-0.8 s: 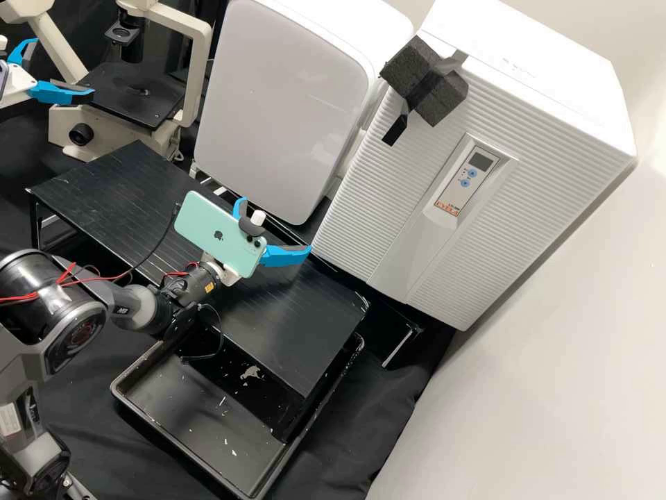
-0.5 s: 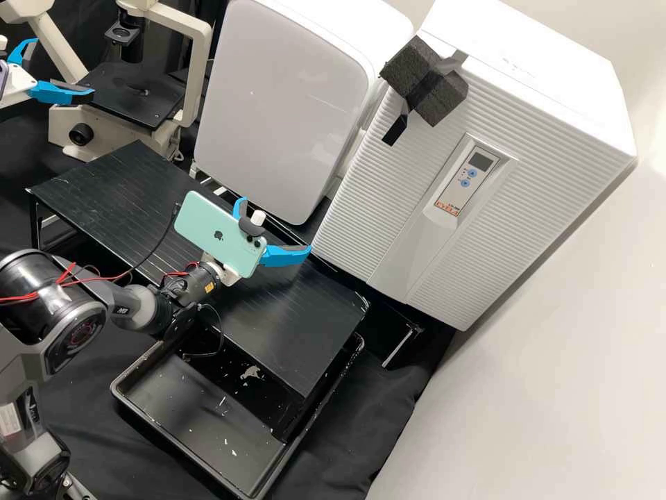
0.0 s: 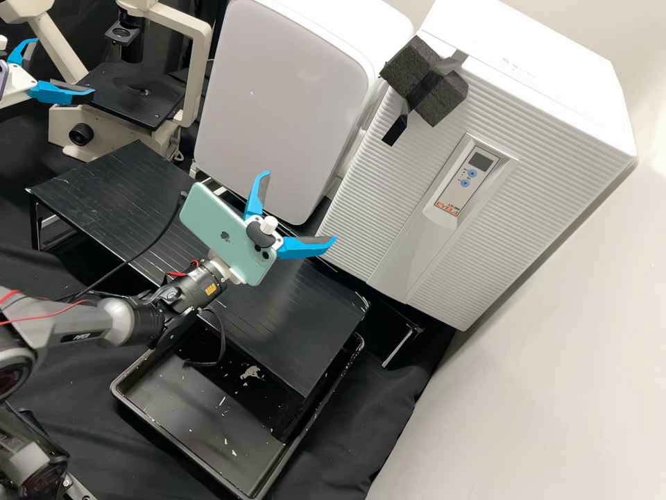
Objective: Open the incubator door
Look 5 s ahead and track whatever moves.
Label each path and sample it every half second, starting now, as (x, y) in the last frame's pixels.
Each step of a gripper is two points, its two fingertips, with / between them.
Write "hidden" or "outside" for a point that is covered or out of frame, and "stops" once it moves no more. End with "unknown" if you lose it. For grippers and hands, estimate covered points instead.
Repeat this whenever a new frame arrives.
right gripper: (268, 172)/(336, 237) (311, 139)/(373, 217) (327, 134)/(380, 208) (347, 139)/(390, 209) (352, 144)/(394, 216) (357, 149)/(396, 218) (356, 149)/(392, 205) (356, 149)/(387, 192) (357, 149)/(382, 180) (356, 150)/(379, 176) (353, 159)/(374, 184)

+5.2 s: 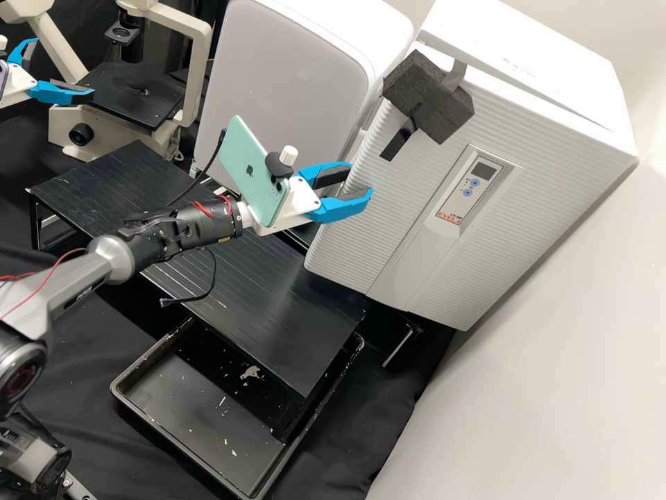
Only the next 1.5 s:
white ribbed incubator door: (457, 199) (466, 232) (488, 276) (471, 245)
right gripper: (352, 165)/(371, 189) (363, 213)/(373, 241) (357, 197)/(372, 241) (277, 105)/(327, 150)

